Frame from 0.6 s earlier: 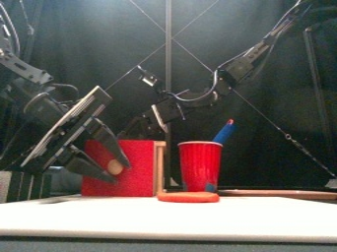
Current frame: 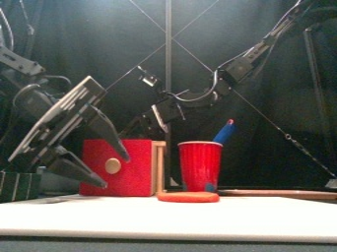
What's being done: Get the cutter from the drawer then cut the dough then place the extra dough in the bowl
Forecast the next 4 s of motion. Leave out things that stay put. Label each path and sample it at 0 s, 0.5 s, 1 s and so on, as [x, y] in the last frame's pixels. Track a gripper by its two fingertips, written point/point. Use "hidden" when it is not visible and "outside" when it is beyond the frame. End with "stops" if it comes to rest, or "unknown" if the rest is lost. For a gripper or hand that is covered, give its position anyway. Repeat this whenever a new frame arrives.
left gripper: [128, 160]/[106, 186] [122, 119]/[110, 143] [115, 77]/[114, 100] [111, 64]/[112, 83] [107, 54]/[110, 71] [105, 58]/[108, 75] [104, 61]/[107, 77] [104, 64]/[106, 79] [104, 66]/[106, 81]
right gripper: [117, 142]/[115, 140] [122, 130]/[120, 128] [128, 119]/[125, 116] [130, 130]/[127, 128] [131, 141]/[127, 139] [125, 147]/[121, 145] [132, 133]/[128, 131] [143, 112]/[140, 110] [152, 96]/[148, 94]

